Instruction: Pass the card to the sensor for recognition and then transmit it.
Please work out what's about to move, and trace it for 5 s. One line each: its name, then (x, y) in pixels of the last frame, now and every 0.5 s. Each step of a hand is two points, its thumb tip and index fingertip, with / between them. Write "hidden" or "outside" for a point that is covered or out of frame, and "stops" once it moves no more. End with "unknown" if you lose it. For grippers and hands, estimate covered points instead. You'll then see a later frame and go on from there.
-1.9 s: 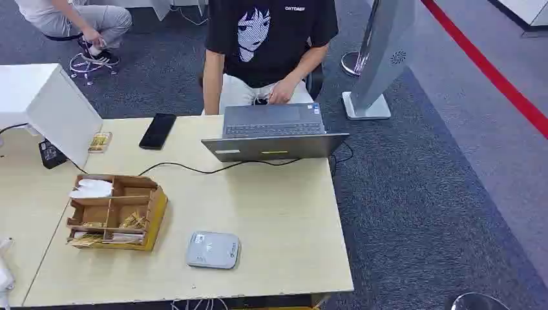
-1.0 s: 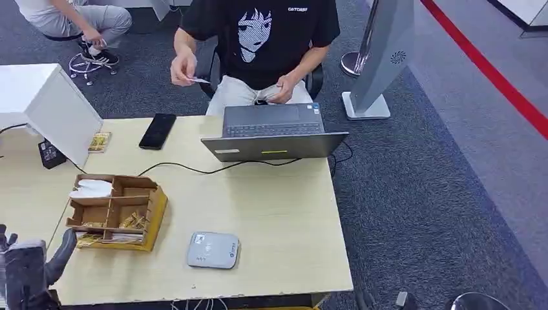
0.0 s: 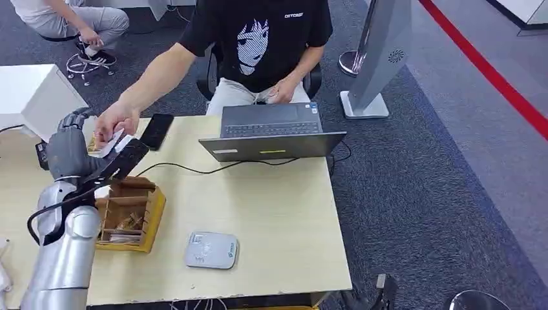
white ID card: (109, 143) (85, 111) (84, 125) (121, 196) (146, 233) (157, 237) (164, 237) (178, 239) (200, 250) (182, 209) (151, 159)
left robot hand: (110, 158)/(91, 110) (89, 113)/(81, 87) (88, 125)/(83, 107) (119, 196)/(122, 179) (143, 232)/(148, 217) (156, 236)/(159, 222) (164, 235)/(167, 221) (179, 237)/(183, 224) (199, 248)/(202, 236) (181, 207)/(185, 195) (149, 158)/(153, 144)
right robot hand: (344, 292)/(358, 285) (338, 291)/(353, 284) (339, 291)/(355, 287) (349, 292)/(364, 302) (356, 297)/(373, 309) outside outside (367, 298)/(384, 309) (368, 296)/(385, 309) (366, 293)/(382, 304) (361, 289)/(378, 298)
human hand on the left: (108, 135)/(98, 143) (121, 99)/(119, 111) (211, 80)/(203, 93) (215, 74)/(209, 83) (218, 69)/(213, 77) (217, 70)/(213, 79) (216, 76)/(212, 85) (216, 81)/(211, 90) (210, 79)/(208, 86) (184, 93)/(183, 108) (160, 137)/(140, 146)
human hand on the right: (271, 93)/(267, 103) (265, 93)/(263, 103) (259, 91)/(261, 102) (259, 85)/(262, 96) (259, 81)/(260, 92) (258, 82)/(259, 93) (259, 87)/(261, 98) (266, 88)/(269, 100) (289, 76)/(293, 90) (299, 71)/(304, 84) (301, 69)/(306, 81)

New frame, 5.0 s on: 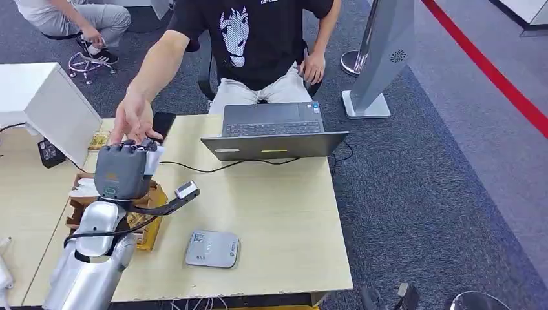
white ID card: (151, 159) (139, 143) (173, 139) (187, 142) (196, 145) stops
left robot hand: (149, 158)/(153, 144) (136, 143)/(138, 129) (124, 158)/(117, 109) (132, 194)/(130, 150) (135, 227)/(140, 184) (130, 246)/(138, 198) (122, 247)/(126, 198) (114, 249)/(114, 198) (111, 248)/(111, 204) (112, 246)/(112, 216) (112, 243)/(114, 227)
right robot hand: (361, 289)/(378, 298) (358, 283)/(374, 295) (355, 281)/(372, 292) outside outside outside outside (371, 295)/(386, 306) (370, 295)/(386, 304) (370, 294)/(386, 302) (369, 293)/(385, 300)
human hand on the left: (160, 137)/(140, 146) (137, 133)/(122, 137) (167, 123)/(162, 131) (207, 103)/(203, 109) (232, 87)/(229, 93) (232, 83)/(231, 90) (233, 86)/(231, 94) (234, 90)/(232, 97) (234, 91)/(233, 98) stops
human hand on the right: (301, 69)/(306, 81) (300, 73)/(305, 84) (300, 73)/(305, 84) (300, 77)/(306, 86) (301, 80)/(307, 88) (301, 83)/(306, 91) (302, 86)/(306, 94) (303, 90)/(306, 97) stops

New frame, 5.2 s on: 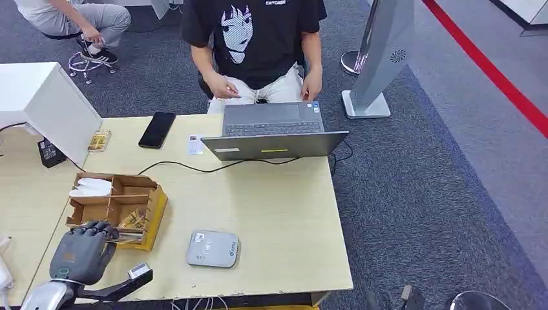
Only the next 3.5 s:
yellow patterned card: hidden hidden (74, 163) (71, 98) (158, 130) (202, 136) stops
left robot hand: (112, 242)/(115, 231) (110, 239)/(111, 227) (79, 158)/(79, 146) (60, 104)/(57, 92) (72, 131)/(58, 87) (56, 171)/(6, 124) (15, 221)/(0, 201) outside
right robot hand: (369, 293)/(385, 299) (369, 293)/(385, 299) (368, 291)/(385, 295) (359, 281)/(377, 290) (358, 281)/(375, 290) (364, 290)/(381, 300) (371, 301)/(388, 309) outside
human hand on the left: (237, 91)/(237, 97) (156, 167)/(128, 183) (143, 162)/(116, 173) (97, 120)/(68, 98) (165, 122)/(156, 126) (211, 90)/(205, 107) (263, 57)/(259, 67) (265, 60)/(260, 73)
human hand on the right: (304, 93)/(307, 101) (306, 94)/(308, 102) (307, 93)/(308, 102) (303, 93)/(306, 102) (302, 93)/(305, 101) (303, 92)/(305, 100) (260, 60)/(257, 68) (265, 63)/(259, 74)

